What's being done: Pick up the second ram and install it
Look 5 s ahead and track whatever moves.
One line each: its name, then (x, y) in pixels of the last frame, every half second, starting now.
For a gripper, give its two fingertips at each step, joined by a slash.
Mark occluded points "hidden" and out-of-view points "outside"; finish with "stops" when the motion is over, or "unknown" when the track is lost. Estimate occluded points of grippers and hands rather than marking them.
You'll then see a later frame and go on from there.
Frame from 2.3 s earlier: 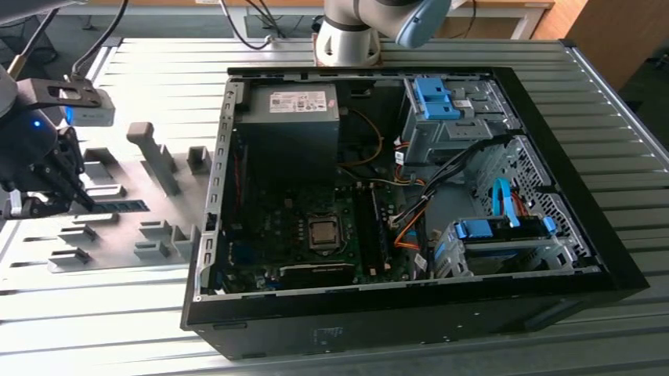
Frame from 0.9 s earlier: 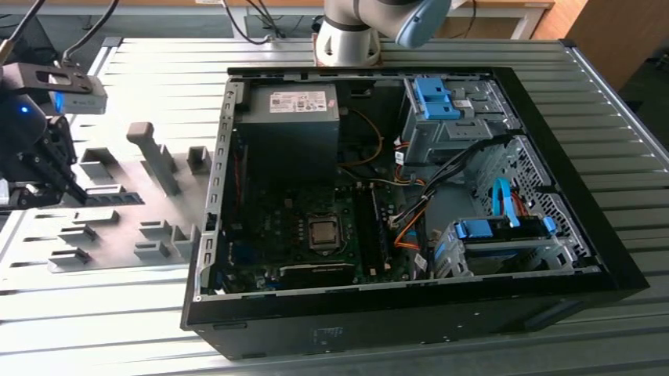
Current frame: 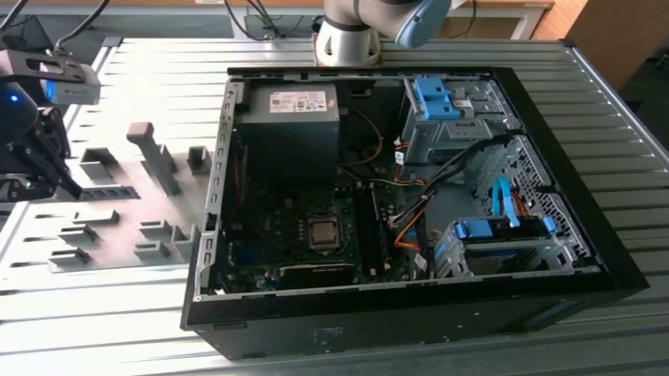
blue RAM stick: (79, 194) (77, 192) (74, 189) (70, 185) (67, 181) (63, 177) (60, 174) (57, 170) (53, 167) (50, 164) (45, 159)
gripper: (72, 197)/(71, 199) (69, 193)/(68, 196) (66, 190)/(64, 193) (63, 187)/(61, 190) (58, 182)/(56, 185) (54, 179)/(53, 182) (51, 176)/(50, 179) (48, 172)/(46, 175) (44, 169)/(43, 172) (41, 166)/(40, 169) (38, 163)/(36, 166)

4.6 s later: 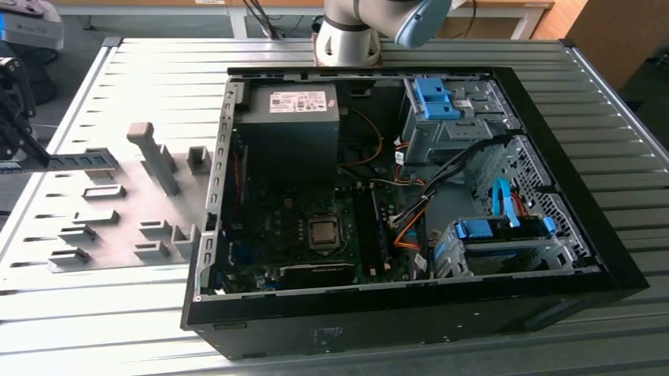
blue RAM stick: (49, 163) (44, 158) (40, 152) (35, 147) (30, 142) (25, 137) (21, 132) (16, 127) (14, 126) stops
gripper: (40, 165)/(39, 168) (37, 162)/(36, 165) (32, 157)/(31, 160) (27, 152)/(26, 155) (22, 146)/(20, 149) (16, 140)/(14, 144) (10, 134)/(8, 137) (6, 131)/(4, 134) (4, 128)/(2, 131) stops

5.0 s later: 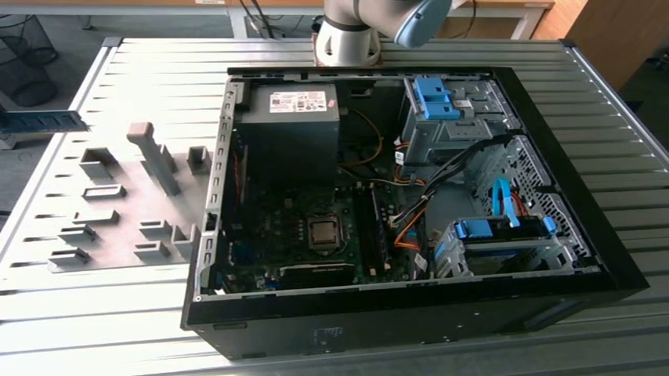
blue RAM stick: (10, 122) (4, 115) (0, 109) (0, 103) (0, 97) (0, 91) (0, 86) stops
gripper: (2, 126)/outside outside outside outside outside outside outside outside outside outside outside

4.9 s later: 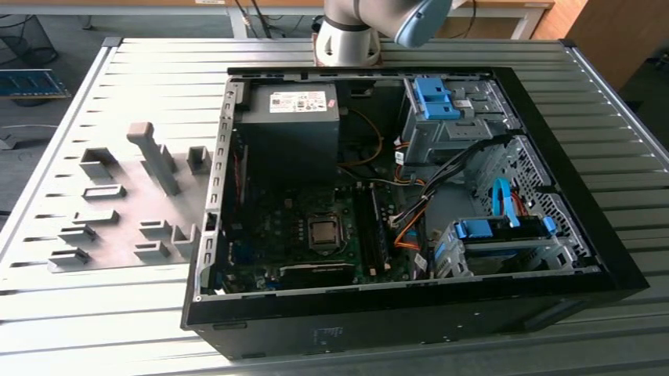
blue RAM stick: (0, 85) (0, 84) (0, 84) (0, 84) (3, 84) (8, 84) (15, 84) (22, 84) (28, 84) (34, 84) (41, 84)
gripper: outside outside outside outside outside outside (3, 88)/(1, 91) (10, 88)/(7, 91) (16, 88)/(14, 91) (23, 87)/(21, 91) (30, 87)/(28, 91)

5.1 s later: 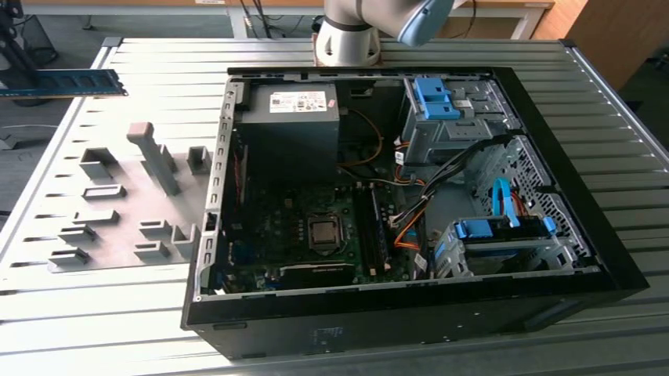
blue RAM stick: (42, 84) (47, 84) (51, 84) (55, 84) (57, 84) (61, 84) (66, 84) (71, 84) (76, 83) (81, 83) (85, 83)
gripper: (31, 87)/(29, 91) (36, 87)/(34, 91) (41, 87)/(39, 91) (45, 87)/(43, 91) (48, 87)/(46, 90) (51, 87)/(49, 90) (55, 87)/(54, 90) (61, 87)/(59, 90) (66, 87)/(64, 90) (71, 87)/(69, 90) (76, 87)/(74, 90)

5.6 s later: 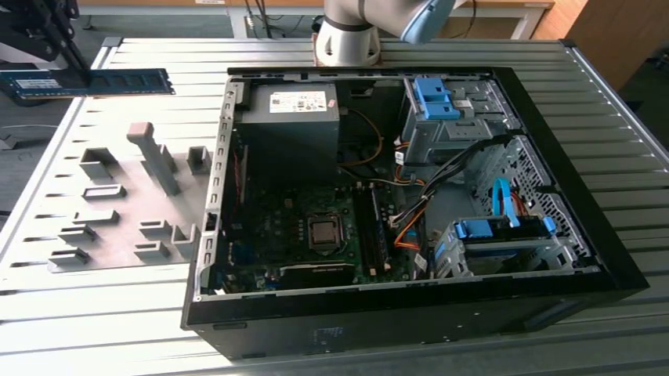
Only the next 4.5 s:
blue RAM stick: (91, 82) (96, 82) (102, 82) (108, 82) (112, 82) (118, 82) (124, 82) (129, 82) (134, 81) (140, 81)
gripper: (82, 87)/(80, 90) (87, 87)/(86, 90) (92, 87)/(91, 90) (97, 87)/(96, 90) (103, 87)/(102, 90) (109, 87)/(107, 90) (114, 87)/(113, 90) (120, 87)/(119, 90) (126, 87)/(124, 90) (131, 86)/(130, 90)

